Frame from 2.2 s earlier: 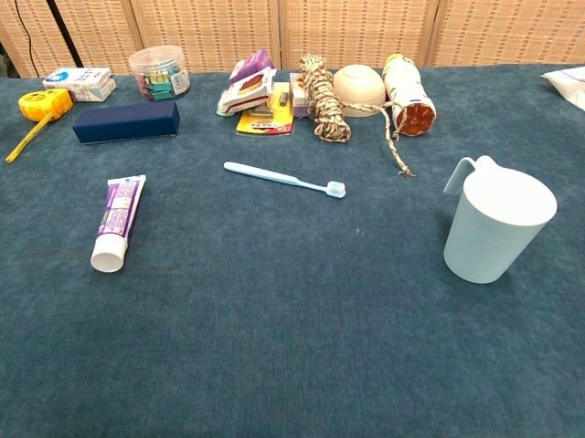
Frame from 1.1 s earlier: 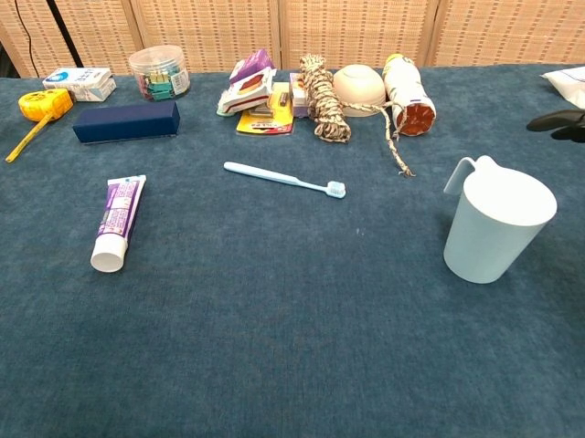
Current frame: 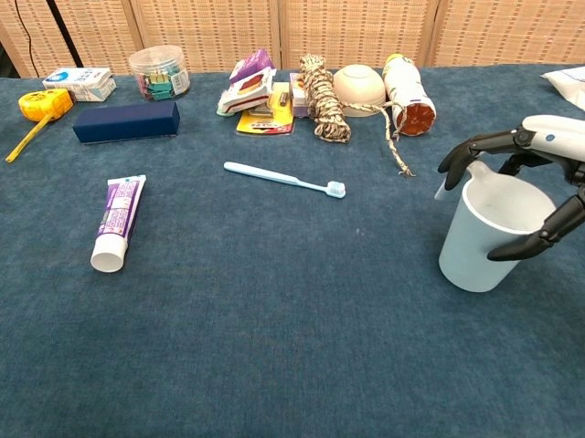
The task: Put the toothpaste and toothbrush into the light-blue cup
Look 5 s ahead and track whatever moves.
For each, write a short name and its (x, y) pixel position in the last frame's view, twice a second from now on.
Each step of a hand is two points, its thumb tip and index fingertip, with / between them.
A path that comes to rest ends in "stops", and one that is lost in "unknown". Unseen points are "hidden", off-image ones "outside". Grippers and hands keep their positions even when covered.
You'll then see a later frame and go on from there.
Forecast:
light-blue cup: (493, 228) (451, 210) (365, 193) (295, 205) (296, 224) (308, 230) (314, 234) stops
left robot hand: outside outside outside outside outside outside outside outside outside (0, 146)/(45, 99) (43, 198)/(108, 157)
right robot hand: (489, 256)/(447, 188) (447, 239)/(406, 172) (358, 223)/(317, 160) (288, 239)/(248, 178) (291, 259)/(249, 199) (303, 267)/(251, 198) (315, 262)/(240, 153) (389, 166)/(332, 56) outside outside outside

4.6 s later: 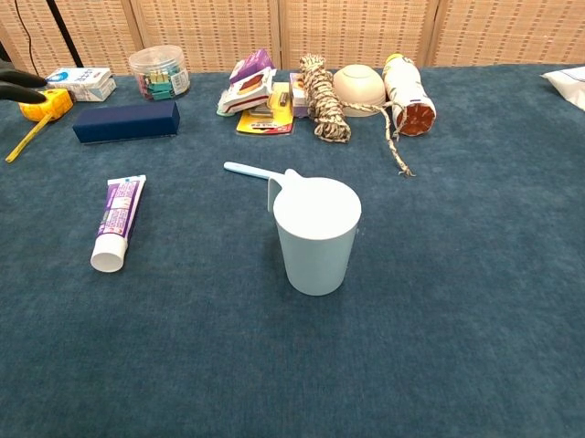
purple toothpaste tube: (118, 223) (118, 223) (117, 224) (112, 216) (116, 122) (151, 18) (264, 67) (308, 129) (323, 178) (323, 192) (343, 214)
left robot hand: (0, 146)/(45, 99) (54, 211)/(124, 171) (92, 246)/(164, 222) (106, 232)/(154, 224) outside outside (246, 32)/(296, 12) (300, 112)/(347, 83) (318, 172)/(357, 146) (304, 180)/(344, 145) (286, 157)/(333, 75)

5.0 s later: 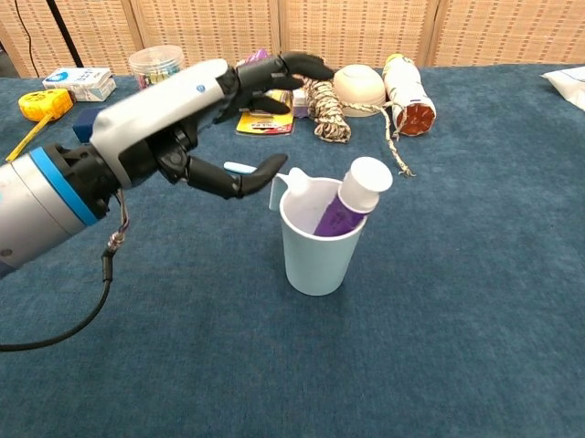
light-blue toothbrush: (285, 180) (285, 180) (285, 180) (285, 180) (285, 180) (285, 180) (283, 180) (281, 181) (276, 170) (279, 96) (297, 70)
left robot hand: (286, 157)/(333, 75) (254, 155)/(296, 100) (231, 158)/(269, 124) (245, 176)/(276, 144) (254, 175)/(273, 155) (262, 178)/(275, 163) (265, 185)/(276, 171) (266, 190)/(275, 177) (263, 173)/(270, 164) (262, 110)/(268, 99) (280, 100)/(289, 89)

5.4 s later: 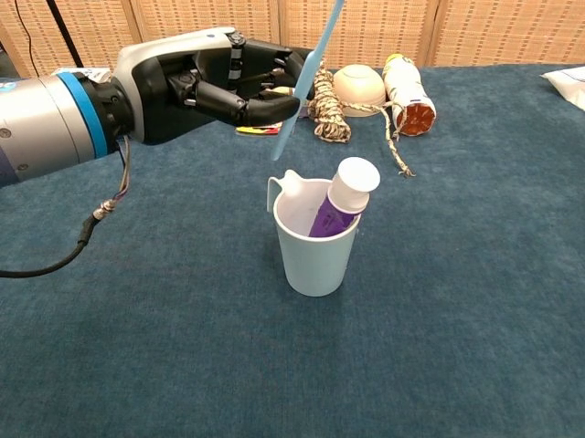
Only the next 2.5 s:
light-blue toothbrush: (314, 62) (347, 88) (355, 123) (354, 169) (346, 196) (346, 196)
left robot hand: (298, 105)/(311, 95) (331, 133)/(345, 123) (336, 162)/(350, 150) (337, 162)/(362, 135) (298, 109)/(332, 71) (81, 63)/(99, 13)

